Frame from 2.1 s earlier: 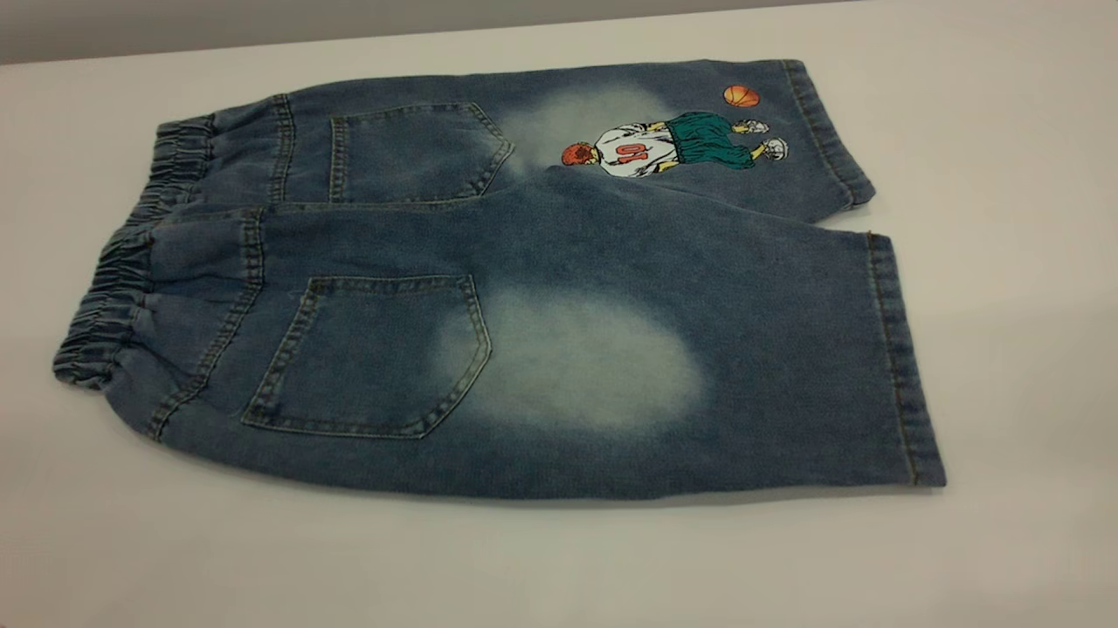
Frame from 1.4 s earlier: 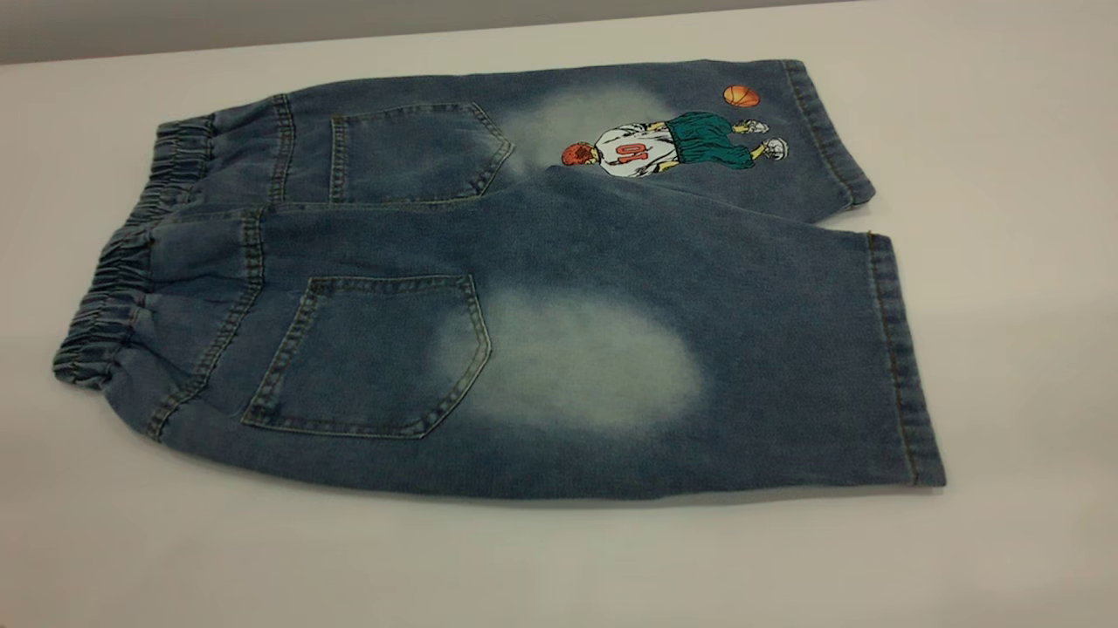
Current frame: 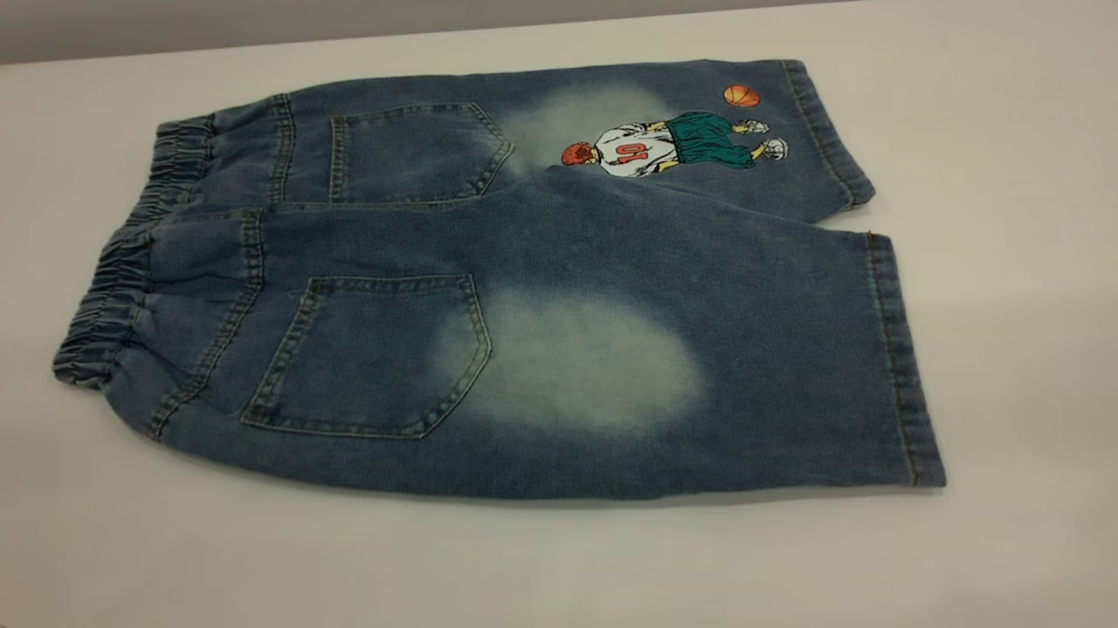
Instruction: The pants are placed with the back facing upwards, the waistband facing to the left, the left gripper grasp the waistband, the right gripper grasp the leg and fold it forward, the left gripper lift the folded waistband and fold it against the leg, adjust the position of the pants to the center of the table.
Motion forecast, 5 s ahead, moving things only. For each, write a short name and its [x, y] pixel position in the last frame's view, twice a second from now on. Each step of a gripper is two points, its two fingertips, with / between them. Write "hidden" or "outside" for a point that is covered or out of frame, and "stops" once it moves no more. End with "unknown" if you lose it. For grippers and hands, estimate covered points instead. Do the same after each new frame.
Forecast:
blue denim pants: [510, 283] [510, 283] [510, 283] [510, 283] [510, 283] [512, 283] [521, 282] [547, 275] [552, 274] [544, 272] [538, 272]
robot's left gripper: outside outside outside outside/[21, 284] [38, 369]/[116, 341] [78, 421]/[152, 393] [163, 410]/[183, 404] [192, 285]/[213, 280] [187, 273]/[208, 268] stops
robot's right gripper: outside outside outside [1031, 178]/[1099, 205] [973, 193]/[1036, 220] [975, 193]/[1037, 220] [953, 266]/[1014, 296] [938, 411]/[1002, 439] [926, 497]/[988, 521] [862, 445]/[915, 470] [840, 425]/[890, 450]

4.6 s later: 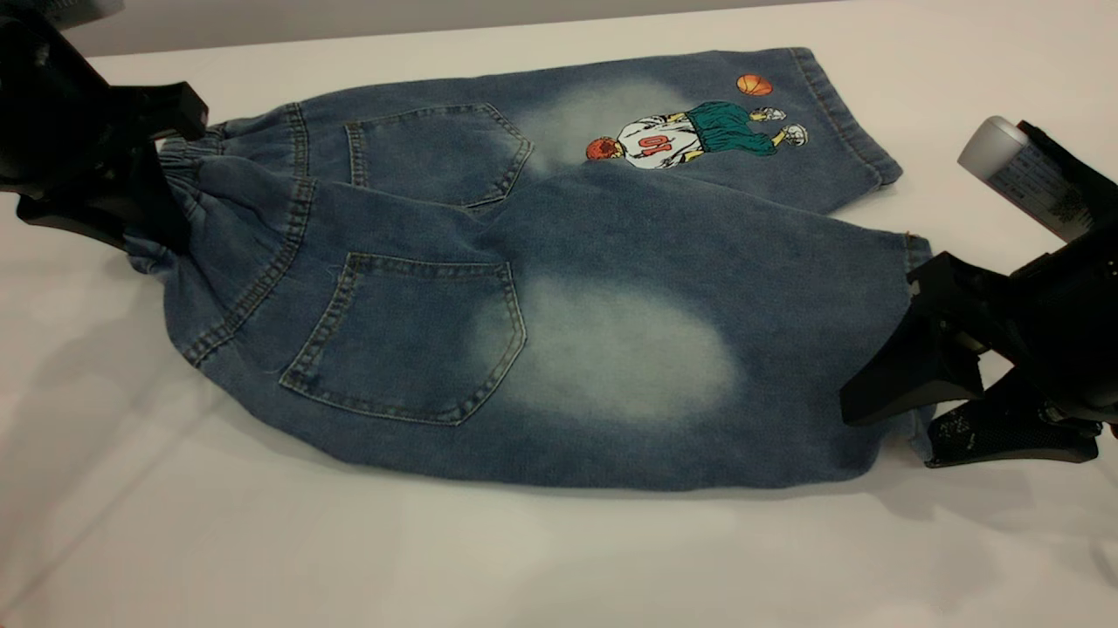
blue denim pants: [542, 272] [537, 272] [534, 276] [530, 306] [510, 355] [495, 313] [489, 209] [433, 158] [409, 185] [388, 208] [391, 212]
robot's left gripper: [186, 274]/[208, 269] [186, 276]/[208, 271] [185, 285]/[206, 279] [165, 345]/[187, 340] [79, 439]/[106, 431] [107, 328]/[133, 313] [157, 148]/[174, 124] [89, 151]/[97, 126] [60, 197]/[66, 174] [26, 205]/[34, 182] [5, 223]/[34, 164]
robot's right gripper: [858, 444]/[909, 469] [829, 411]/[878, 437] [853, 439]/[857, 441] [922, 515]/[925, 516] [997, 517]/[1000, 518] [1005, 252]/[1009, 255] [881, 92]/[885, 95] [770, 23]/[773, 26] [680, 81]/[683, 83] [642, 100]/[645, 103] [627, 89]/[650, 107]

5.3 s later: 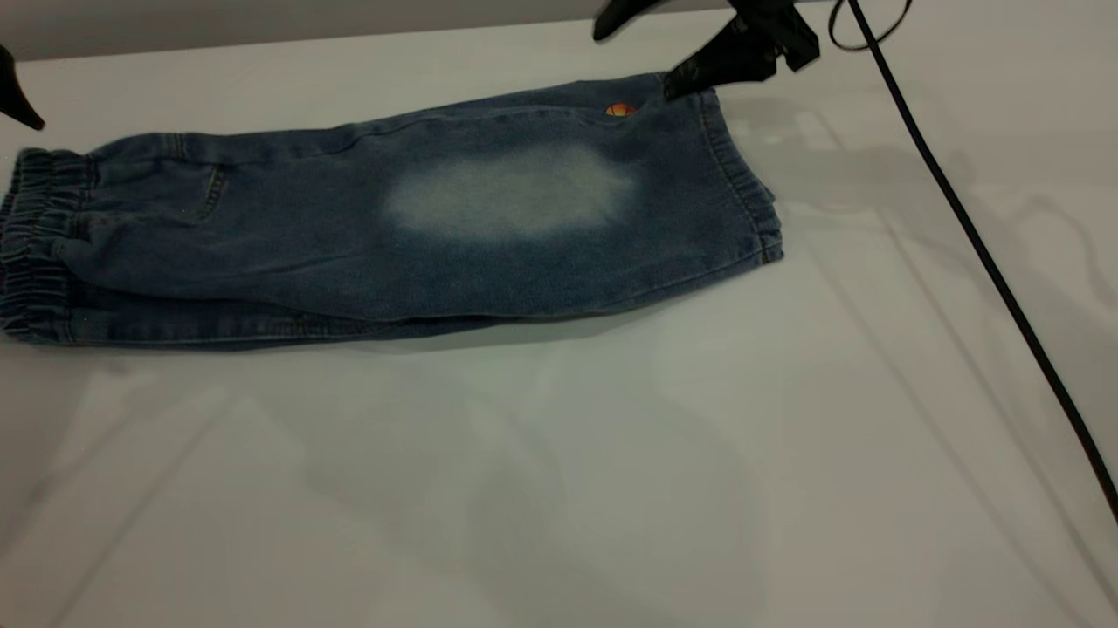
blue denim pants: [395, 218] [395, 218] [395, 218] [395, 218] [396, 218] [407, 219] [413, 208] [394, 188] [406, 186] [443, 193] [456, 188]
robot's left gripper: outside/[23, 151] outside outside outside outside/[43, 283] [30, 354]/[79, 326] [45, 308]/[66, 297] outside [123, 57]/[141, 45] [235, 52]/[255, 42] outside
robot's right gripper: [597, 51]/[648, 91] [563, 34]/[608, 84] [560, 36]/[603, 88] [536, 47]/[581, 99] [527, 50]/[573, 101] [527, 50]/[573, 100] [476, 82]/[529, 124] [394, 135]/[457, 155] [311, 213]/[375, 231] [340, 179]/[402, 186] [514, 244]/[568, 226]

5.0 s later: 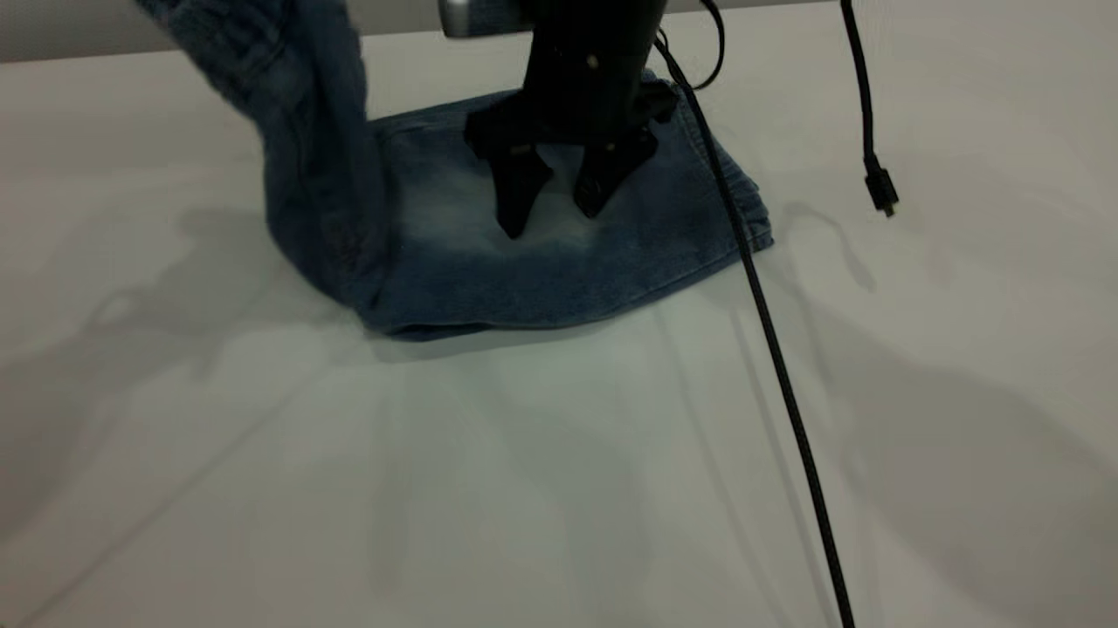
blue denim pants: [456, 188] [476, 192] [510, 195] [535, 210] [542, 222] [548, 222] [548, 222] [548, 223] [549, 232] [553, 249] [556, 266]
robot's left gripper: outside outside outside [547, 42]/[570, 35] [627, 108]/[652, 103] outside outside outside stops
robot's right gripper: [514, 244]/[568, 226] [444, 265]/[502, 255] [525, 91]/[580, 78] outside outside outside outside [466, 170]/[520, 144] [526, 273]/[579, 244] [490, 304]/[560, 302] [540, 84]/[616, 67]

